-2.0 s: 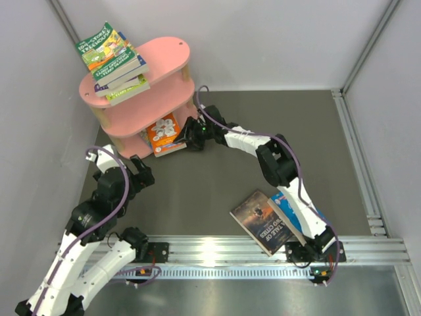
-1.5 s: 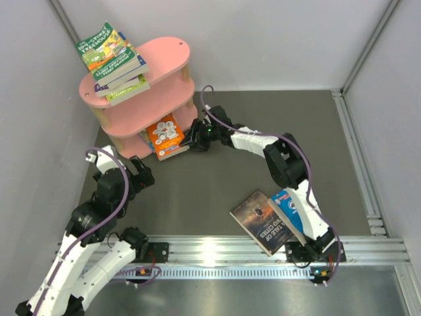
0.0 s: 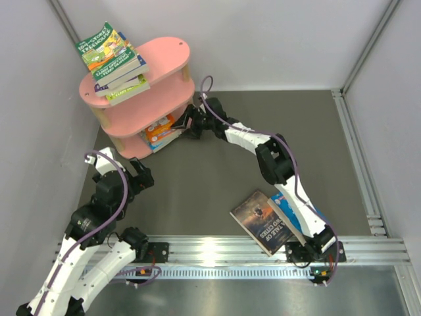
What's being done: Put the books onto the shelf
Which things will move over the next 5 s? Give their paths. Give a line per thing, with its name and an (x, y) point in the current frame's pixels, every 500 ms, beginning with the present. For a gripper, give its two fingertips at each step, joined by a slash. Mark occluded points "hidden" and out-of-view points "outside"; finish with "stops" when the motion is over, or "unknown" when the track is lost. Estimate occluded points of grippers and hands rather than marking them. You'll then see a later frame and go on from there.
dark A Tale of Two Cities book: (263, 223) (263, 223) (263, 223) (264, 223) (264, 224) (263, 224) (267, 225) (259, 218) (246, 208) (251, 217) (253, 219)
blue book: (297, 213) (297, 213) (297, 213) (298, 213) (298, 212) (291, 215) (292, 219) (289, 214) (284, 208) (288, 218) (291, 221)
robot's left gripper: (124, 179)/(148, 169) (127, 178)/(150, 169) (205, 191)/(226, 191) (233, 210)/(253, 210) (222, 226)/(245, 225) (225, 234)/(247, 233) (242, 236)/(264, 236) (247, 235)/(263, 232) (222, 201)/(237, 195) (207, 195)/(223, 190) (212, 202)/(229, 199)
robot's right gripper: (171, 128)/(180, 135) (210, 123)/(221, 131) (294, 160)/(307, 172) (291, 179)/(305, 190) (289, 179)/(303, 190) (267, 182)/(281, 191) (247, 187)/(258, 196) (232, 177)/(239, 184) (223, 166)/(235, 171) (248, 183)/(265, 188) (262, 193)/(280, 198)

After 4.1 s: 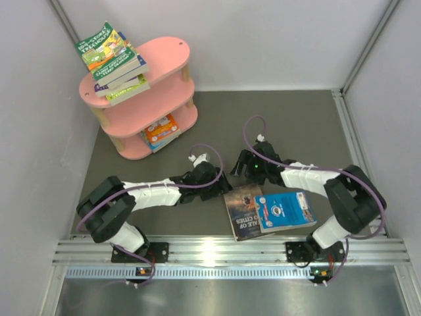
dark A Tale of Two Cities book: (248, 212) (253, 219) (253, 219) (258, 220) (247, 221) (224, 201) (217, 199) (211, 191) (208, 191) (205, 192) (205, 189)
blue book: (285, 211) (289, 220) (291, 221) stops
robot's left gripper: (217, 194)/(232, 189) (206, 194)/(222, 189) (224, 206)/(240, 203) (245, 212)/(248, 211) (232, 209)/(237, 208) (209, 191)/(214, 189) (201, 191)/(205, 189) (194, 184)/(198, 181) (193, 186)/(196, 183) (190, 189)/(193, 185) (189, 189)/(191, 184)
robot's right gripper: (232, 174)/(246, 179) (257, 184)/(275, 189) (256, 193)/(273, 198) (248, 188)/(261, 192) (239, 189)/(253, 193) (241, 195)/(256, 200) (237, 202)/(250, 210) (231, 201)/(242, 211) (219, 201)/(228, 212) (217, 200)/(223, 208) (223, 195)/(225, 198)

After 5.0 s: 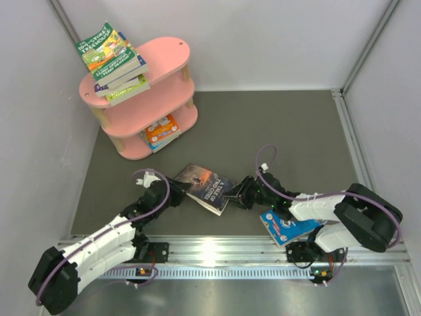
dark A Tale of Two Cities book: (205, 189) (217, 184) (225, 175) (219, 152) (221, 136) (232, 187) (235, 196) (236, 192) (236, 188) (233, 179) (205, 140)
robot's left gripper: (189, 189)/(192, 184) (190, 192)/(195, 180) (171, 191)/(185, 178) (145, 183)/(168, 175) (133, 183)/(156, 176) (175, 184)/(197, 179) (195, 191)/(209, 187) (205, 192)/(213, 190) (212, 191)/(219, 189) (184, 177)/(206, 174) (133, 177)/(156, 173)
robot's right gripper: (223, 195)/(225, 198) (231, 179)/(233, 181) (241, 175)/(243, 176) (234, 146)/(236, 147) (238, 129)/(240, 132) (252, 182)/(254, 184) (256, 194)/(259, 196) (253, 195)/(256, 197) (252, 198)/(254, 200) (247, 178)/(249, 179) (219, 129)/(220, 131)

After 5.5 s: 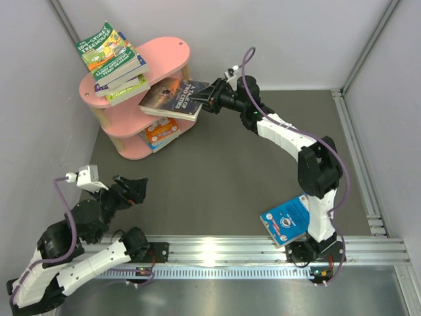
dark A Tale of Two Cities book: (174, 98) (172, 88) (170, 91) (172, 92) stops
blue book: (293, 220) (293, 220) (293, 220) (293, 220) (293, 220) (293, 220) (293, 220) (294, 220) (294, 220) (294, 217) (292, 205)
robot's left gripper: (125, 182)/(146, 177) (126, 182)/(147, 177) (125, 183)/(146, 177) (125, 183)/(146, 177) (124, 183)/(145, 177) (124, 183)/(145, 177) (191, 180)/(215, 183) (273, 218)/(291, 231) (292, 240)/(306, 254) (296, 247)/(310, 260) (283, 228)/(299, 237)
robot's right gripper: (188, 98)/(189, 101) (182, 89)/(183, 91) (176, 81)/(186, 95) (184, 96)/(199, 107) (183, 99)/(197, 108) (210, 92)/(225, 100) (294, 134)/(314, 148) (310, 151)/(329, 167) (315, 155)/(334, 171) (315, 159)/(334, 175) (312, 159)/(330, 175)

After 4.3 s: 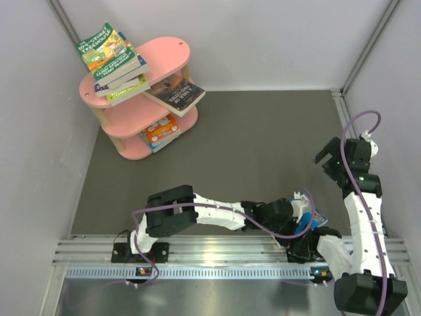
blue book: (295, 221) (293, 209) (290, 197) (288, 186) (289, 186) (287, 186) (263, 188) (255, 187) (249, 187) (240, 185) (230, 171)
robot's left gripper: (295, 244)/(309, 256) (290, 238)/(306, 249) (261, 186)/(278, 188) (245, 196)/(263, 198) (259, 206)/(276, 209) (264, 204)/(281, 206) (238, 195)/(254, 193) (244, 194)/(260, 190) (248, 195)/(252, 194) (235, 192)/(239, 191) (227, 174)/(230, 172)
robot's right gripper: (317, 157)/(335, 174) (314, 159)/(333, 175) (299, 172)/(317, 187) (292, 177)/(309, 191) (297, 170)/(314, 184) (287, 166)/(302, 180) (263, 180)/(278, 191) (256, 177)/(268, 187) (254, 179)/(266, 189) (247, 191)/(258, 202) (242, 197)/(253, 209)

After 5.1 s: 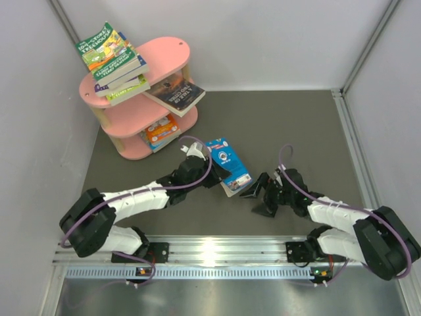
blue book: (227, 167) (227, 170) (231, 169) (229, 169) (237, 151) (236, 132) (205, 113) (187, 101) (181, 92) (176, 87) (173, 86)
robot's left gripper: (226, 175)/(230, 173) (227, 178)/(230, 175) (232, 177)/(235, 174) (231, 178)/(234, 174) (231, 189)/(239, 176) (173, 176)/(191, 169) (130, 183)/(154, 178) (121, 191)/(138, 187) (121, 188)/(139, 184) (120, 184)/(141, 180) (125, 183)/(147, 180)
robot's right gripper: (240, 196)/(252, 209) (241, 180)/(248, 193) (239, 179)/(245, 193) (243, 177)/(244, 179) (254, 157)/(255, 159) (250, 131)/(252, 132) (221, 114)/(222, 117) (210, 102)/(210, 105) (203, 99)/(203, 102) (195, 81)/(196, 83) (191, 88)/(192, 90)

